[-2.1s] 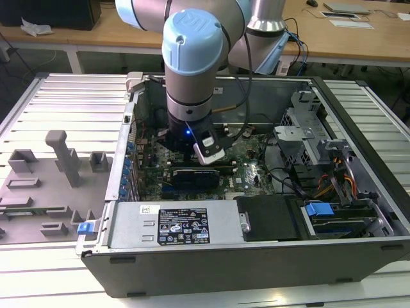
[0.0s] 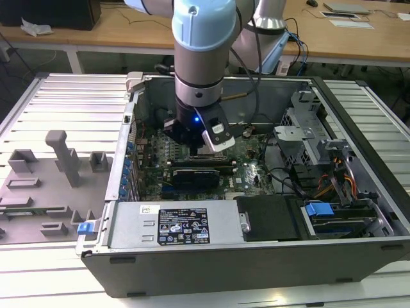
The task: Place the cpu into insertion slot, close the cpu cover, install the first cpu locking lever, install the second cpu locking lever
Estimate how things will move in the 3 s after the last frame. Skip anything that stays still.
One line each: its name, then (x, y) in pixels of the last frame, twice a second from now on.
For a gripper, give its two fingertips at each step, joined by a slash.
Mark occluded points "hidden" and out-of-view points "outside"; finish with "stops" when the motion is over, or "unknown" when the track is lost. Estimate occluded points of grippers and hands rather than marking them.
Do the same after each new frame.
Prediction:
gripper: (192, 153)/(191, 153) (200, 153)/(199, 153) (207, 154)/(207, 154) (208, 152)/(208, 152) (208, 148)/(207, 148) (207, 145)/(207, 145) (207, 143)/(207, 143)

